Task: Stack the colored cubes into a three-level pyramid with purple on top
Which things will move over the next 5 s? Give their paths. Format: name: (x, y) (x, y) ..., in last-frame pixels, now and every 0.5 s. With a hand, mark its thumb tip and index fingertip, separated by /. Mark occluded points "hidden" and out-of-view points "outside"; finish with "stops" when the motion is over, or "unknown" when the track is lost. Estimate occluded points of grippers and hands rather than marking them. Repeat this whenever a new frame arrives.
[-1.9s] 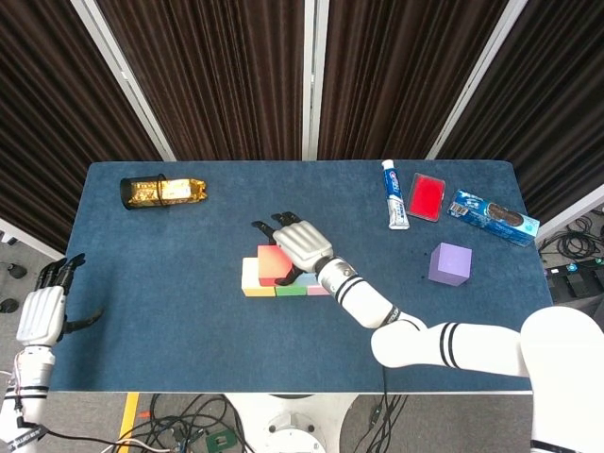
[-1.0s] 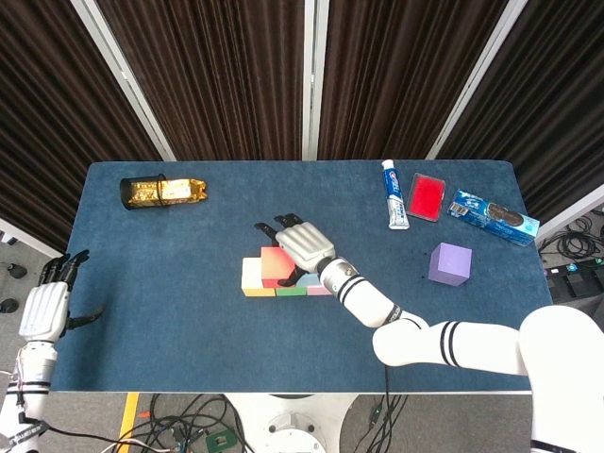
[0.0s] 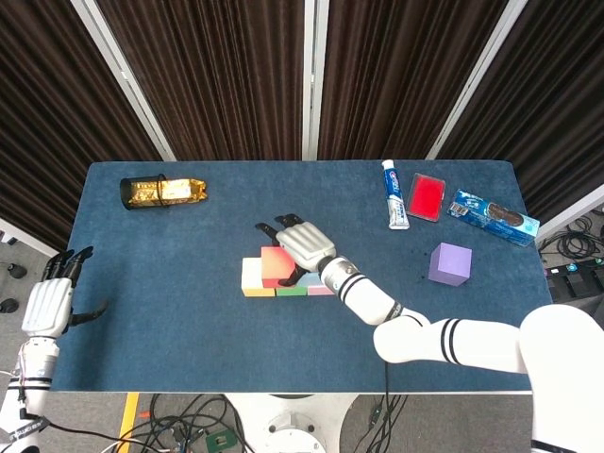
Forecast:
right robot hand: (279, 282)/(256, 226) (282, 285)/(256, 227) (323, 271)/(302, 208) (360, 267)/(347, 206) (353, 271)/(341, 213) (334, 271)/(322, 213) (330, 269)/(318, 211) (338, 268)/(328, 210) (343, 269)/(334, 214) (343, 272)/(335, 219) (339, 272)/(331, 219)

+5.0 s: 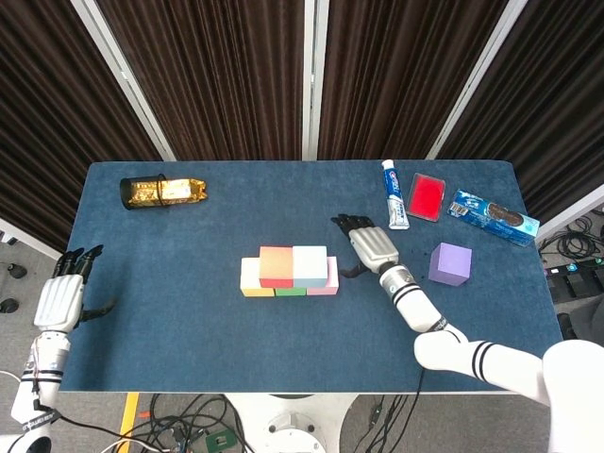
purple cube: (450, 264) (450, 264) (450, 264) (450, 264) (450, 264) (450, 264) (450, 264) (443, 257) (390, 240) (337, 239) (302, 252)
left robot hand: (115, 300)/(103, 245) (115, 300)/(104, 245) (116, 300)/(104, 246) (121, 301)/(109, 245) (126, 300)/(115, 245) (126, 301)/(117, 246) (129, 301)/(119, 247) (128, 300)/(117, 246) (121, 300)/(108, 242) (115, 305)/(100, 244) (110, 312)/(92, 250)
right robot hand: (339, 272)/(331, 219) (337, 273)/(327, 220) (339, 271)/(328, 218) (362, 263)/(352, 206) (425, 272)/(424, 209) (434, 284)/(435, 225) (444, 282)/(444, 227) (442, 273)/(444, 217) (391, 257)/(384, 193) (340, 257)/(321, 192) (307, 269)/(279, 209)

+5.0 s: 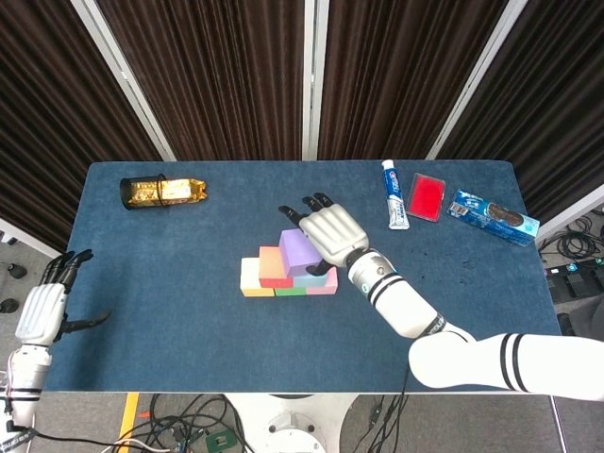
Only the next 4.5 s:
purple cube: (302, 252) (301, 251) (293, 252) (290, 254) stops
left robot hand: (110, 312)/(92, 250) (105, 315)/(88, 252) (106, 315)/(88, 252) (106, 317)/(89, 254) (107, 318)/(90, 256) (107, 319)/(90, 257) (106, 320)/(89, 259) (106, 320)/(89, 259) (103, 320)/(86, 258) (89, 318)/(71, 255)
right robot hand: (307, 269)/(279, 209) (302, 269)/(280, 207) (294, 270)/(274, 209) (291, 271)/(271, 210) (289, 271)/(269, 210) (288, 272)/(270, 210) (288, 273)/(270, 211) (289, 275)/(270, 212) (304, 281)/(283, 213) (365, 272)/(350, 200)

